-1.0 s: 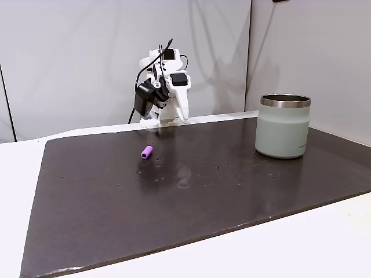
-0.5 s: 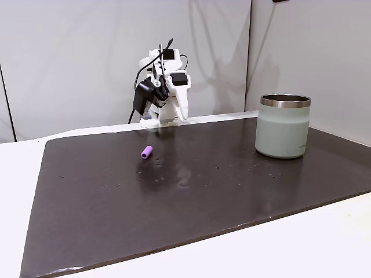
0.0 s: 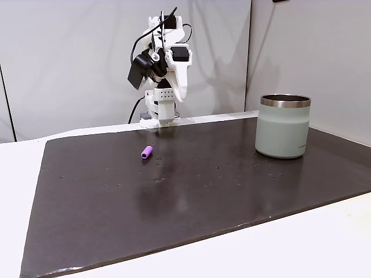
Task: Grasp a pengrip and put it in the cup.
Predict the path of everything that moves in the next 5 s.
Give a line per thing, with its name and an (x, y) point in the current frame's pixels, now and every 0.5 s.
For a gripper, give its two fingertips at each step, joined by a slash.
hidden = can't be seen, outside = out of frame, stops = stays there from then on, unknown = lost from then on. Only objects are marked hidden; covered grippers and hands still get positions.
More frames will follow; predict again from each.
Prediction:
purple pen grip: (147, 152) (147, 152) (147, 152) (147, 152) (147, 152) (147, 152) (147, 152) (143, 147) (170, 116) (217, 95) (260, 87)
white robot gripper: (180, 101)/(183, 100) (164, 103)/(169, 102) (145, 109)/(160, 110) (129, 119)/(151, 120) (130, 137)/(155, 139) (140, 146)/(165, 148) (141, 152)/(158, 155) (139, 147)/(150, 150) (166, 117)/(176, 119) (213, 95)/(223, 97) (255, 87)/(265, 88)

